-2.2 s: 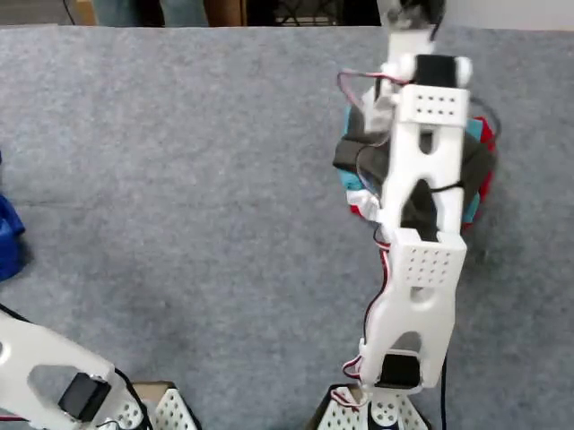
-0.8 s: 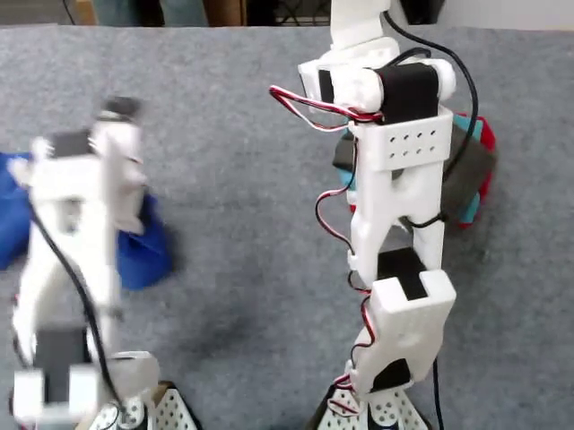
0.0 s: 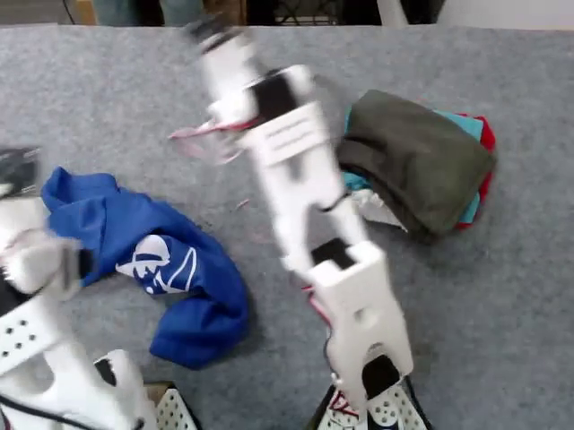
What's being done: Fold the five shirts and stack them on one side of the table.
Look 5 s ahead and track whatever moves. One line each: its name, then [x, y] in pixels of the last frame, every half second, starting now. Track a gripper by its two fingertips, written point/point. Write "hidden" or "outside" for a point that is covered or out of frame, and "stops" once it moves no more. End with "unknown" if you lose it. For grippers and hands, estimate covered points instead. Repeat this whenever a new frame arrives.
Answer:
blue T-shirt with white print: [146, 260] [158, 252] [203, 225] [249, 239] [252, 239] [252, 239] [252, 239] [252, 239] [252, 238] [251, 234] [247, 231]
left gripper: [92, 262]/[68, 288] [14, 320]/[5, 345] [53, 303]/[22, 330] [105, 234]/[60, 249] [94, 220]/[56, 245] stops
right gripper: [215, 125]/[239, 118] [162, 225]/[173, 216] [244, 174]/[252, 170] [309, 226]/[321, 219] [256, 220]/[274, 197] [185, 205]/[200, 179] [173, 205]/[182, 181] [170, 200]/[175, 184] [168, 188]/[171, 179] [168, 170]/[174, 160] [174, 179]/[186, 164]

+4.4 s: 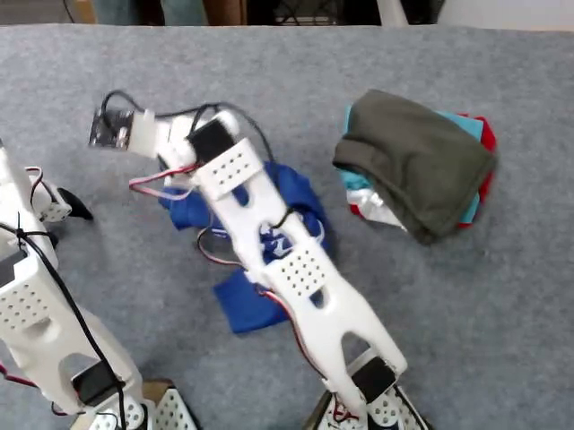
blue T-shirt with white print: [252, 235] [248, 232] [244, 229] [244, 229] [244, 229] [244, 229] [244, 229] [242, 228] [238, 201] [253, 150] [261, 148]
left gripper: [92, 219]/[56, 245] [92, 219]/[56, 245] [92, 219]/[56, 245] [92, 219]/[56, 245] [92, 219]/[56, 245] [92, 219]/[56, 245] [92, 219]/[56, 245] [92, 219]/[56, 245] [93, 218]/[56, 245] [146, 202]/[91, 215] [251, 273]/[213, 253]
right gripper: [167, 168]/[171, 159] [173, 177]/[183, 163] [179, 186]/[196, 167] [169, 186]/[181, 163] [161, 185]/[169, 161] [163, 187]/[169, 169] [165, 179]/[169, 171] [176, 152]/[180, 145] [235, 66]/[241, 59] [250, 4]/[257, 0] [296, 3]/[304, 0]

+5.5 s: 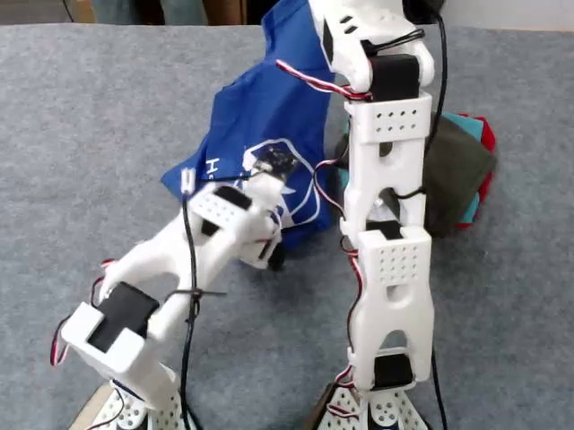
blue T-shirt with white print: [264, 146] [201, 156] [142, 175] [127, 203] [133, 204] [136, 204] [149, 211] [173, 220] [198, 229] [213, 235] [187, 237]
left gripper: [277, 269]/[248, 249] [135, 219]/[122, 217] [22, 204]/[18, 211] outside [66, 272]/[38, 292] [104, 214]/[76, 233] [159, 213]/[145, 219] [169, 210]/[148, 212] [166, 202]/[133, 204] [216, 189]/[175, 186] [143, 211]/[136, 213]
right gripper: [308, 3]/[316, 0] [289, 40]/[296, 37] [267, 89]/[274, 86] [276, 131]/[282, 129] [278, 130]/[284, 127] [284, 126]/[291, 123] [311, 164]/[317, 159] [341, 194]/[346, 188] [370, 218]/[375, 212] [385, 233]/[389, 227] [368, 235]/[387, 208]

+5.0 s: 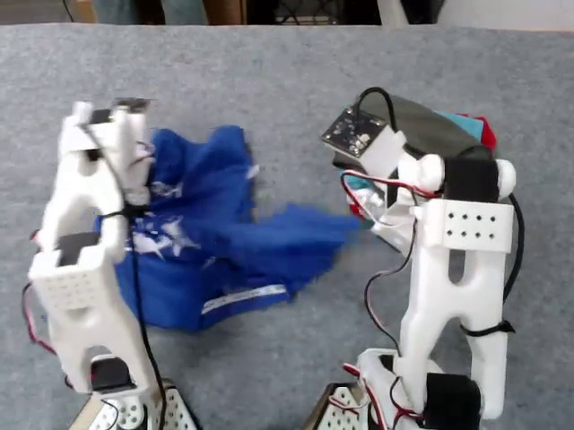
blue T-shirt with white print: [187, 237] [161, 251] [128, 273] [129, 276] [130, 280] stops
left gripper: [143, 211]/[136, 213] [93, 269]/[86, 272] [66, 314]/[59, 317] [66, 315]/[59, 319] [65, 317]/[58, 322] [65, 318]/[57, 323] [65, 316]/[57, 322] [62, 313]/[55, 318] stops
right gripper: [368, 235]/[387, 208] [325, 249]/[345, 220] [253, 222]/[276, 204] [273, 247]/[293, 225] [294, 272]/[310, 246] [306, 292]/[318, 265] [285, 289]/[295, 273] [289, 303]/[303, 279] [265, 202]/[292, 193] [257, 219]/[283, 207] [248, 208]/[282, 195]

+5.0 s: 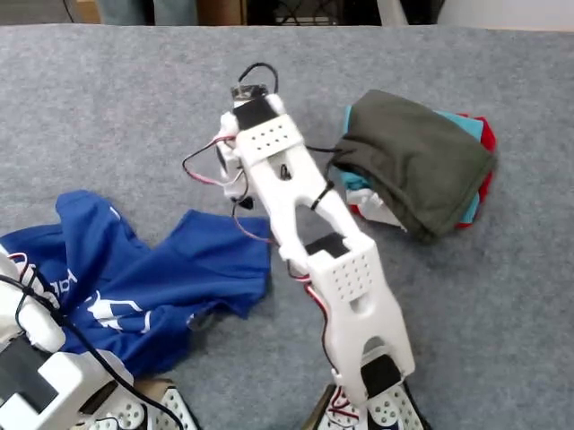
left gripper: [60, 310]/[53, 315] [60, 310]/[53, 315] [60, 310]/[53, 315] [60, 310]/[53, 315] [58, 308]/[51, 313] [56, 306]/[49, 311] [88, 279]/[75, 286] [142, 235]/[120, 246] [196, 192]/[165, 206] [173, 189]/[145, 203] [154, 182]/[130, 195]
right gripper: [248, 208]/[282, 195] [246, 227]/[274, 211] [246, 227]/[273, 211] [245, 228]/[262, 219] [243, 217]/[256, 211] [241, 203]/[251, 198] [255, 215]/[262, 211] [279, 246]/[285, 241] [303, 277]/[309, 271] [295, 254]/[301, 248] [289, 230]/[294, 224]

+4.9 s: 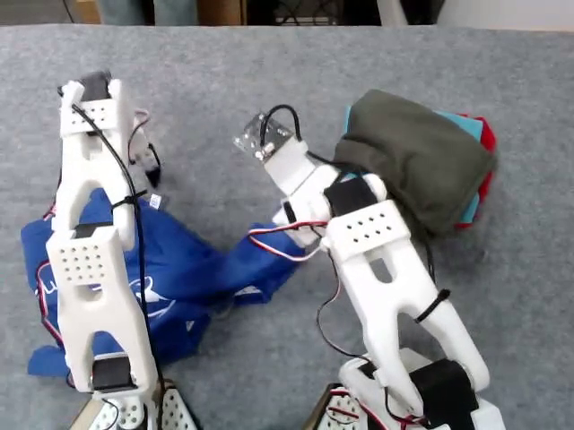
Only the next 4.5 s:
blue T-shirt with white print: [142, 278] [147, 265] [152, 253] [156, 248] [158, 247] [158, 247] [158, 247] [165, 218] [175, 181] [184, 144]
left gripper: [155, 186]/[129, 201] [150, 164]/[133, 173] [145, 141]/[137, 145] [152, 127]/[133, 137] [167, 123]/[142, 138] [165, 112]/[142, 134] [168, 121]/[147, 139] [131, 108]/[116, 121] [85, 86]/[74, 97] [38, 65]/[33, 72]
right gripper: [289, 236]/[294, 229] [289, 208]/[294, 202] [289, 181]/[294, 174] [300, 182]/[306, 174] [306, 185]/[311, 177] [305, 184]/[310, 177] [305, 183]/[310, 176] [311, 138]/[317, 131] [318, 82]/[325, 76] [325, 26]/[334, 21]

